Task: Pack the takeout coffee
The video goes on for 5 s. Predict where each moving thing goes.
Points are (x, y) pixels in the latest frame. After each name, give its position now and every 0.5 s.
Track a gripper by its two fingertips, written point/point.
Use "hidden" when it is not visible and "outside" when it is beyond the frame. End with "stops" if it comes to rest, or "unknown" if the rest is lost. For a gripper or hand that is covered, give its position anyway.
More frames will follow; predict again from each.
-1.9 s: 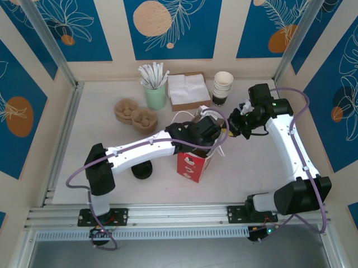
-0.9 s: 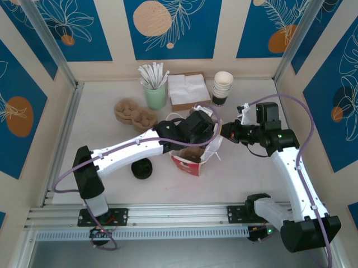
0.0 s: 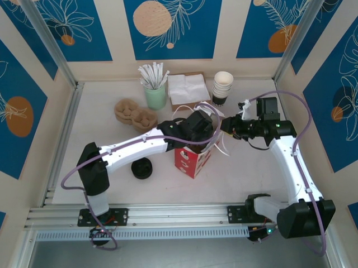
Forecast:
red and white paper bag: (198, 142) (199, 142) (199, 142) (197, 140) (193, 135) (191, 134) (186, 139) (183, 141) stops
green coffee cup with black lid: hidden (203, 137) (203, 137) (202, 136) (197, 134) (195, 134) (193, 135) hidden hidden hidden hidden
brown pulp cup carrier: (197, 147) (197, 147) (197, 147) (197, 146) (191, 143) (189, 142) (185, 146) (181, 150) stops
robot's left gripper: (195, 127)/(206, 132) (196, 126)/(208, 132) (197, 126)/(209, 132) (195, 125)/(207, 131) (191, 125)/(202, 131) (189, 125)/(200, 131) (184, 126)/(196, 132) (180, 131)/(192, 136) stops
robot's right gripper: (219, 127)/(222, 129) (222, 104)/(230, 104) (212, 110)/(220, 108) (209, 111)/(210, 111) (207, 109)/(207, 109) (204, 112)/(205, 112) (197, 114)/(197, 114) (194, 119)/(194, 118) stops

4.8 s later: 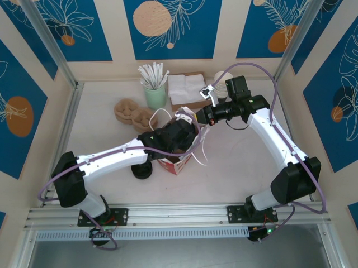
brown pulp cup carrier: (181, 150) (180, 150) (180, 150) (179, 150) (178, 149) (178, 148) (178, 147) (178, 146) (178, 146) (178, 144) (178, 143)

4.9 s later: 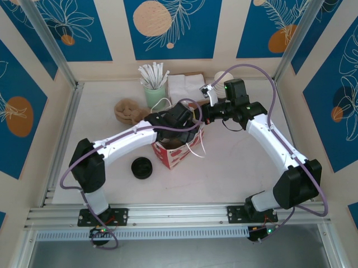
red and white paper bag: (178, 137) (179, 138) (179, 139) (178, 140) (179, 140) (179, 140) (179, 140) (192, 145) (192, 144) (190, 143) (189, 144)
brown pulp cup carrier: (178, 142) (179, 144) (179, 145) (179, 146) (180, 147) (180, 147) (180, 147) (189, 152) stops
robot's left gripper: (174, 129)/(193, 136) (174, 130)/(193, 137) (177, 126)/(197, 134) (182, 123)/(201, 131) (179, 94)/(201, 101) (144, 91)/(168, 93) (154, 124)/(172, 124) (176, 139)/(191, 141) (158, 108)/(177, 110) (144, 81)/(164, 79) (132, 69)/(150, 64)
robot's right gripper: (191, 114)/(191, 114) (193, 114)/(193, 114) (196, 114)/(196, 114) (196, 115)/(196, 115) (193, 114)/(198, 112) (202, 104)/(213, 106) (209, 113)/(220, 118) (203, 101)/(213, 105) (191, 100)/(200, 102) (184, 101)/(190, 103) (174, 106)/(179, 106)

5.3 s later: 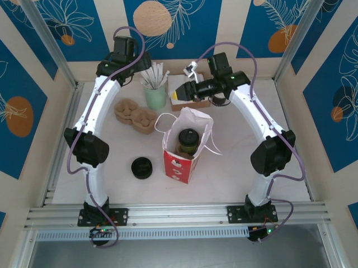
white wrapped straw: (155, 83) (155, 83) (155, 83) (155, 83) (155, 83) (155, 83) (155, 83) (160, 88) (166, 95) (172, 108) (176, 147)
robot's left gripper: (128, 64)/(145, 60) (141, 63)/(153, 62) (154, 76)/(164, 76) (156, 75)/(165, 75) (156, 77)/(164, 77) (155, 78)/(162, 78) (156, 76)/(159, 76) (152, 60)/(154, 60) (149, 44)/(150, 44) (168, 91)/(169, 92) (180, 130)/(180, 131)
robot's right gripper: (173, 97)/(178, 98) (184, 69)/(190, 72) (194, 85)/(202, 90) (196, 91)/(204, 95) (196, 90)/(204, 95) (198, 91)/(206, 96) (198, 91)/(206, 95) (199, 91)/(207, 95) (203, 91)/(211, 95) (211, 93)/(220, 96) (213, 92)/(222, 95)

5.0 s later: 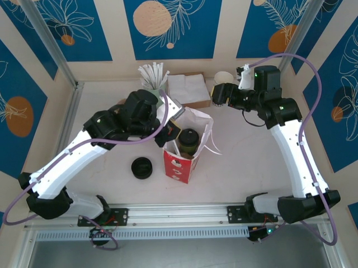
red and white paper bag: (187, 145) (187, 145) (186, 145) (186, 145) (179, 141) (167, 140) stops
green coffee cup with black lid: (189, 141) (189, 141) (188, 141) (187, 141) (176, 138) (163, 137) stops
brown pulp cup carrier: (186, 151) (186, 151) (185, 151) (184, 151) (175, 149) (164, 147) stops
white wrapped straw: (176, 147) (183, 149) (193, 146) (192, 146) (183, 141) (173, 137) stops
robot's left gripper: (180, 130)/(180, 130) (171, 129)/(178, 137) (167, 124)/(180, 133) (169, 124)/(174, 127) (164, 122)/(166, 122) (151, 126)/(152, 126) (141, 125)/(155, 127) (122, 120)/(140, 124) (110, 126)/(129, 130) (113, 130)/(131, 134) (113, 130)/(132, 134)
robot's right gripper: (213, 92)/(222, 95) (206, 88)/(216, 91) (194, 83)/(205, 85) (191, 86)/(202, 88) (189, 89)/(199, 90) (183, 87)/(194, 87) (181, 88)/(191, 88) (180, 89)/(190, 89) (180, 94)/(192, 92) (182, 94)/(193, 92) (184, 93)/(190, 92)

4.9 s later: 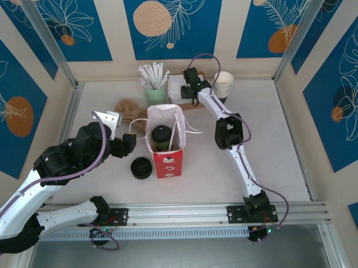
white paper napkin: (188, 89) (186, 87) (184, 68) (181, 49) (174, 68) (170, 92) (166, 114) (164, 125) stops
robot's left gripper: (113, 130)/(132, 134) (112, 131)/(131, 135) (110, 134)/(129, 138) (111, 136)/(131, 139) (103, 135)/(124, 137) (97, 138)/(118, 139) (101, 138)/(123, 140) (103, 137)/(124, 139) (104, 138)/(125, 140) stops
robot's right gripper: (184, 93)/(191, 92) (184, 91)/(188, 91) (185, 73)/(186, 73) (186, 56)/(187, 56) (181, 74)/(181, 74) (165, 103)/(165, 103) (164, 127)/(164, 127) (167, 131)/(167, 131) (165, 137)/(165, 137) (166, 139)/(168, 139) (160, 129)/(168, 128)

